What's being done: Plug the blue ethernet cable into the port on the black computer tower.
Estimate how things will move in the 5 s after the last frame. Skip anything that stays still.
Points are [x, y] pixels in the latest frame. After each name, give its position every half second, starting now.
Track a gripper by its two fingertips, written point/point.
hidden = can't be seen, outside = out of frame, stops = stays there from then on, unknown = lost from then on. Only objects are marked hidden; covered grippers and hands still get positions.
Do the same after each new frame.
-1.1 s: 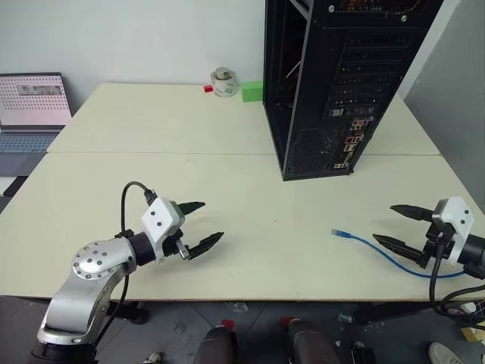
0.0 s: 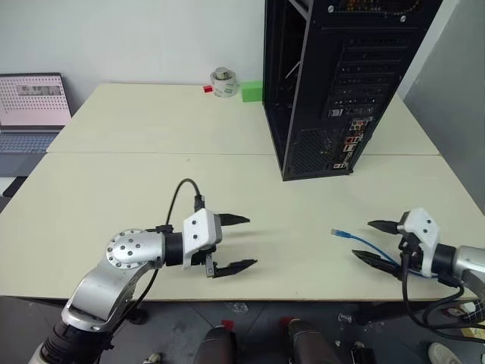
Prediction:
blue ethernet cable: [417, 265] [417, 265] [415, 264] [383, 245] [365, 240] [364, 239] [363, 239] [362, 238] stops
left gripper: [250, 221]/[258, 261] [267, 224]/[270, 266] [268, 220]/[271, 259] [271, 215]/[274, 250] [273, 216]/[275, 238] [270, 223]/[272, 231] [273, 219]/[273, 228] [277, 216]/[273, 226] [278, 211]/[273, 222] [279, 208]/[275, 221] [279, 206]/[277, 221]
right gripper: [368, 223]/[352, 251] [361, 231]/[349, 251] [354, 236]/[353, 239] [307, 222]/[307, 225] [291, 225]/[291, 229] [289, 224]/[289, 228] [287, 219]/[286, 228] [286, 215]/[282, 227] [283, 213]/[279, 225] [281, 213]/[279, 221] [279, 213]/[278, 218]

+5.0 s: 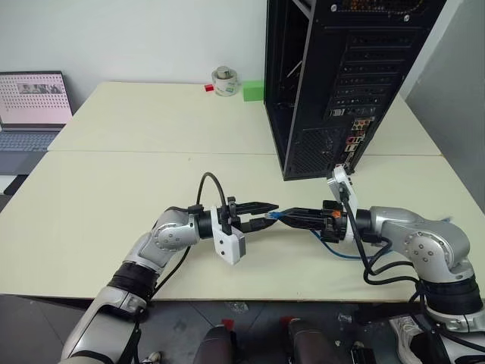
blue ethernet cable: [359, 240] [374, 231] [392, 219] [393, 217] [393, 216] [393, 216] [391, 216] [389, 215] stops
left gripper: [279, 206]/[277, 221] [280, 185]/[289, 205] [284, 159]/[305, 181] [285, 154]/[308, 177] stops
right gripper: [279, 213]/[278, 218] [309, 186]/[308, 190] [345, 152]/[344, 157] [352, 144]/[351, 148] [353, 142]/[352, 146] [353, 142]/[352, 146] [352, 143]/[351, 147] [351, 141]/[350, 145] [350, 139]/[348, 143] [349, 137]/[343, 145] [353, 140]/[345, 157]

